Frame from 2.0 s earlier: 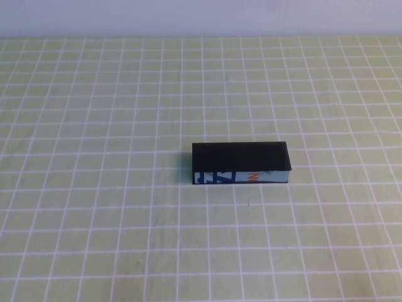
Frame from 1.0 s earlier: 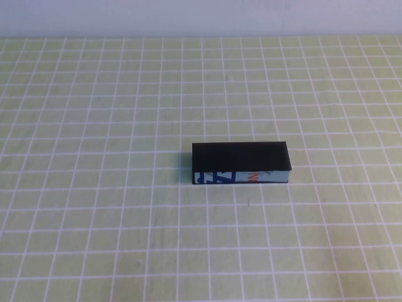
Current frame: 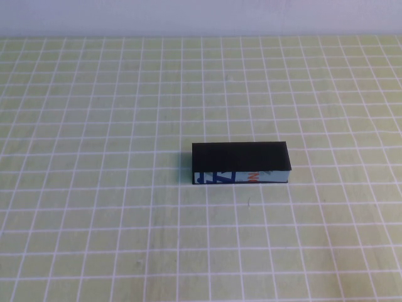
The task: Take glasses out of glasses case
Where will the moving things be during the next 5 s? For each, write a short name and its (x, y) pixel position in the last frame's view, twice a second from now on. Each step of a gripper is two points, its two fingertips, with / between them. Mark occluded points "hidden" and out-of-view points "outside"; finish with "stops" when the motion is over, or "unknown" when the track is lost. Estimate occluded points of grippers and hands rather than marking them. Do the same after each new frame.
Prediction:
left gripper: outside outside (96, 175)/(96, 185) (157, 115)/(156, 124) (193, 110)/(190, 118) (212, 116)/(210, 124) (222, 129)/(219, 137) (224, 133)/(221, 141) stops
right gripper: outside outside (365, 248)/(365, 235) (318, 223)/(316, 212) (269, 196)/(267, 189) (247, 180)/(245, 175) (244, 173)/(242, 167) (241, 171)/(240, 165) (240, 172)/(238, 165) (239, 170)/(238, 164) (239, 164)/(238, 158)

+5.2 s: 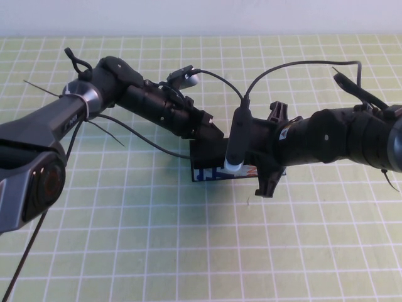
black glasses case with blue printed side: (239, 159) (239, 155) (239, 154) (239, 154) (239, 154) (239, 153) (239, 153) (239, 151) (240, 142) (244, 135) (246, 137)
left gripper: (224, 135)/(220, 142) (204, 83)/(200, 93) (197, 87)/(193, 97) (199, 127)/(197, 136) (201, 157)/(199, 165) (202, 147)/(200, 156) (204, 147)/(201, 156) (204, 147)/(202, 155) (205, 146)/(203, 155) stops
right gripper: (239, 162)/(237, 155) (239, 159)/(238, 152) (239, 157)/(238, 151) (239, 156)/(238, 150) (239, 156)/(237, 150) (239, 155)/(237, 149) (239, 154)/(238, 147) (241, 143)/(240, 136) (245, 128)/(245, 122) (249, 122)/(248, 117) (250, 124)/(249, 118)

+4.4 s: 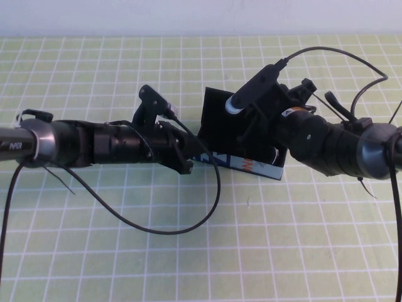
left gripper: (207, 144)/(204, 152) (207, 144)/(204, 152) (208, 144)/(205, 152) (211, 143)/(208, 152) (213, 140)/(210, 148) (204, 139)/(202, 148) (196, 139)/(194, 148) (191, 138)/(189, 148) stops
right gripper: (249, 122)/(248, 116) (250, 124)/(249, 118) (245, 132)/(243, 124) (227, 155)/(220, 141) (248, 149)/(243, 139) (246, 150)/(243, 140) (244, 151)/(244, 141) (242, 148)/(243, 138) (241, 145)/(243, 136) (242, 153)/(244, 143) (241, 156)/(243, 147)

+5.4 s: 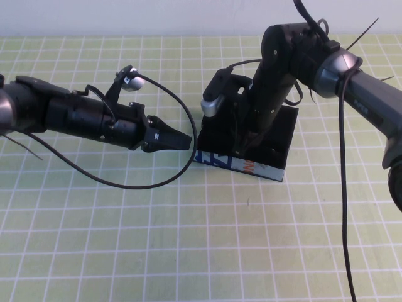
black-framed glasses: (243, 147) (246, 133) (311, 125) (350, 158) (336, 183) (334, 187) stops
left gripper: (191, 138)/(189, 148) (191, 138)/(189, 148) (191, 133)/(189, 143) (191, 131)/(189, 141) (191, 131)/(189, 141) (188, 123)/(185, 134) (179, 104)/(176, 115) (88, 54)/(88, 68) outside outside outside
right gripper: (239, 153)/(240, 147) (243, 137)/(244, 131) (305, 123)/(304, 118) (346, 154)/(343, 149) (336, 181)/(328, 176) (347, 184)/(335, 178) (370, 177)/(364, 168) outside outside outside (401, 186)/(400, 181)

